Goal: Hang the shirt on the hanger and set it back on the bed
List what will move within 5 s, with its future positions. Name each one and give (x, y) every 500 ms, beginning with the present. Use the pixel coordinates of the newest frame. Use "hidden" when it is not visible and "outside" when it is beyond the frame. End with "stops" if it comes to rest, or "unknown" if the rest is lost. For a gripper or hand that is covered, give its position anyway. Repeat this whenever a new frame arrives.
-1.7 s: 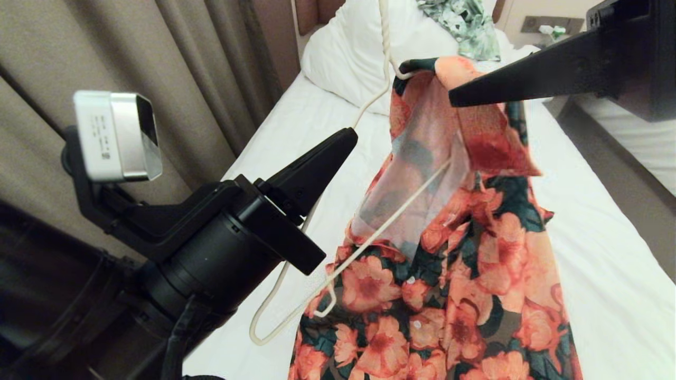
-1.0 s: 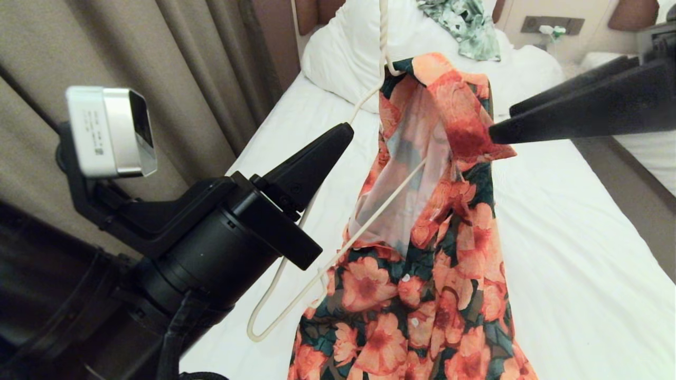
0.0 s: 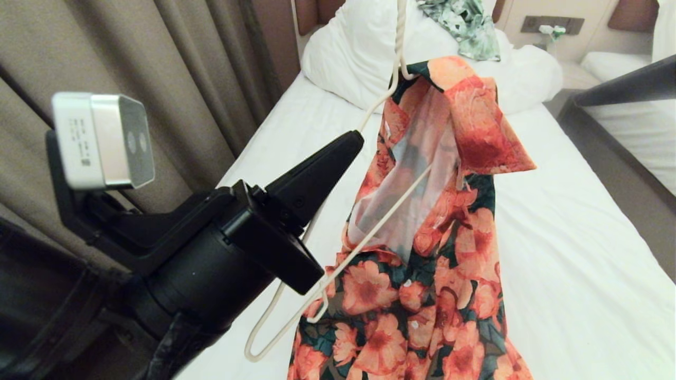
orange floral shirt: (422, 262) (428, 266) (434, 271) (439, 275) (443, 279) (442, 279) (437, 279) (448, 284) (467, 290) (485, 295) (484, 297)
cream wire hanger: (383, 161) (401, 175) (419, 189) (434, 202) (440, 210) (439, 209) (437, 208) (442, 200) (451, 189) (459, 178) (466, 181)
robot's left gripper: (339, 167) (358, 193) (363, 197) (380, 228) (382, 231) (380, 229) (380, 229) (380, 227) (357, 202) (322, 185) (311, 184)
robot's right gripper: (604, 90) (603, 94) (580, 101) (530, 100) (553, 133) (518, 127) (488, 139) (489, 152) (519, 174) (546, 176) (542, 178)

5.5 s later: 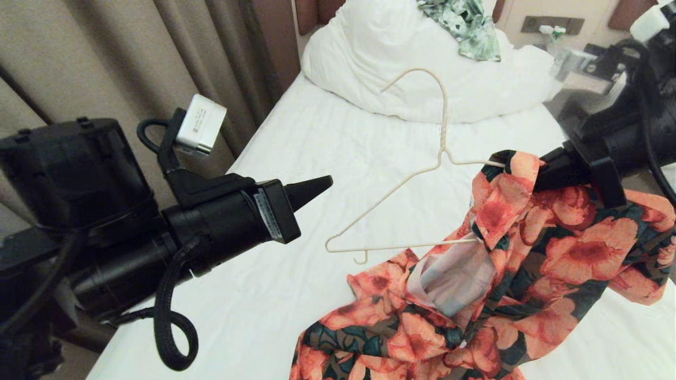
orange floral shirt: (481, 300) (477, 315) (475, 327) (475, 337) (478, 338) (481, 338) (482, 338) (482, 338) (483, 338) (486, 336) (486, 330)
cream wire hanger: (449, 185) (476, 217) (494, 245) (506, 269) (514, 265) (522, 256) (526, 258) (526, 260) (530, 258) (537, 254) (539, 255)
robot's left gripper: (316, 191) (330, 207) (357, 243) (375, 267) (405, 297) (454, 319) (453, 307) (450, 308) (454, 304) (430, 292) (394, 258)
robot's right gripper: (509, 184) (528, 216) (546, 244) (551, 289) (557, 280) (570, 276) (574, 281) (576, 281) (577, 281) (587, 281) (590, 286)

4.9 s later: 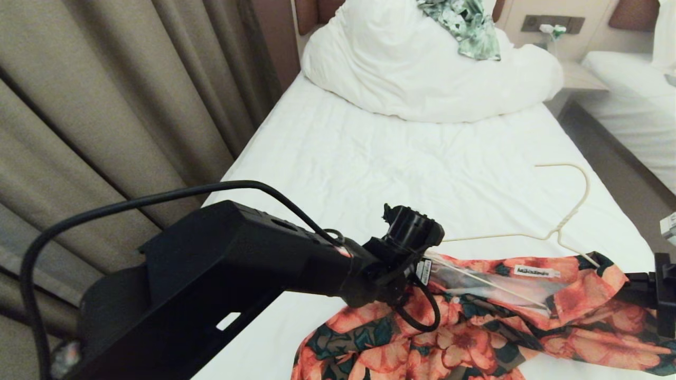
orange floral shirt: (487, 331) (485, 325) (483, 319) (479, 312) (477, 303) (480, 298) (474, 298) (470, 299) (466, 300) (463, 300) (454, 300)
cream wire hanger: (539, 255) (542, 254) (545, 251) (531, 234) (504, 215) (481, 206) (481, 207) (482, 207) (484, 207) (479, 209) (461, 216)
robot's left gripper: (402, 262) (386, 244) (388, 227) (411, 214) (434, 195) (521, 208) (573, 217) (559, 250) (495, 303) (442, 256) (398, 167)
robot's right gripper: (589, 285) (593, 288) (596, 287) (583, 274) (554, 246) (533, 234) (535, 242) (534, 243) (534, 244) (533, 248) (513, 249)

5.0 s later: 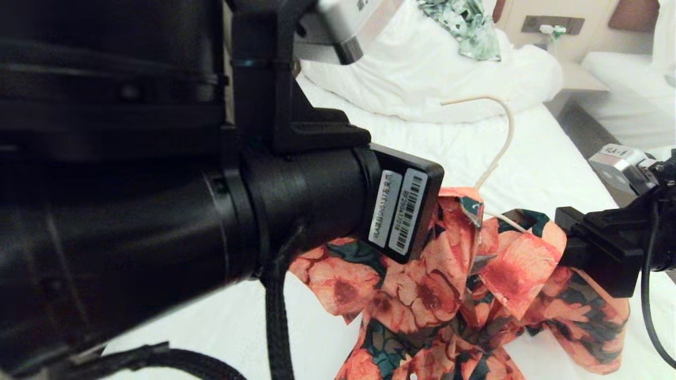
orange floral shirt: (454, 300) (446, 302) (446, 302) (447, 302) (448, 302) (449, 302) (451, 303) (454, 304) (454, 304) (446, 297) (440, 292)
cream wire hanger: (461, 216) (447, 220) (445, 221) (446, 221) (448, 221) (450, 221) (452, 220) (453, 215) (450, 204) (440, 191) (435, 184)
robot's left gripper: (398, 167) (463, 167) (503, 187) (485, 185) (487, 177) (488, 179) (490, 179) (495, 168) (466, 141) (447, 127) (433, 121)
robot's right gripper: (513, 249) (501, 247) (499, 247) (501, 248) (502, 247) (503, 246) (504, 243) (506, 242) (515, 242) (528, 239) (535, 237)

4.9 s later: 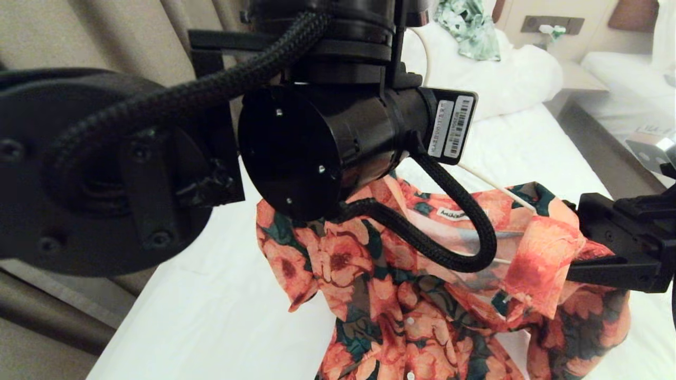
orange floral shirt: (438, 290) (449, 299) (442, 289) (428, 274) (424, 272) (420, 273) (416, 274) (413, 274) (412, 268) (407, 251) (399, 241)
cream wire hanger: (431, 180) (446, 197) (433, 178) (414, 156) (408, 159) (403, 163) (401, 165) (400, 164) (398, 155) (394, 131) (384, 119)
robot's left gripper: (428, 114) (448, 123) (414, 108) (399, 95) (395, 102) (391, 113) (389, 114) (388, 113) (385, 100) (378, 78) (367, 65)
robot's right gripper: (534, 238) (541, 231) (553, 228) (564, 217) (631, 187) (671, 166) (668, 150) (656, 150) (629, 156) (604, 151) (618, 128)

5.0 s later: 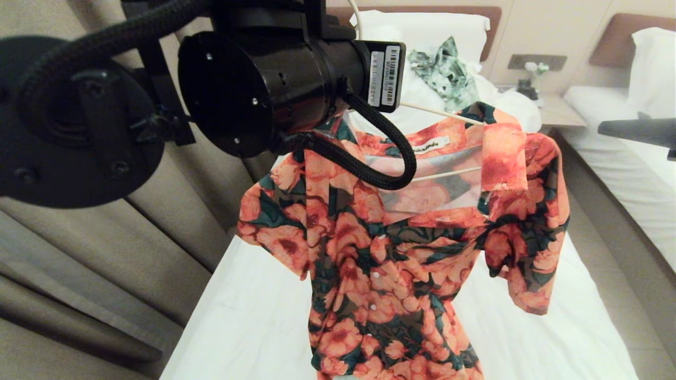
orange floral shirt: (399, 241) (397, 230) (401, 228) (412, 233) (423, 240) (430, 243) (436, 246) (437, 248) (435, 243) (437, 238) (436, 235)
cream wire hanger: (384, 119) (381, 105) (389, 103) (410, 113) (440, 128) (454, 132) (465, 138) (466, 141) (462, 131) (465, 122) (462, 117)
robot's left gripper: (367, 65) (366, 48) (372, 48) (405, 64) (438, 83) (453, 86) (464, 89) (463, 90) (464, 87) (463, 75) (456, 68)
robot's right gripper: (618, 128) (555, 150) (519, 203) (470, 209) (458, 198) (448, 201) (435, 198) (434, 201) (422, 216) (417, 225) (418, 224)

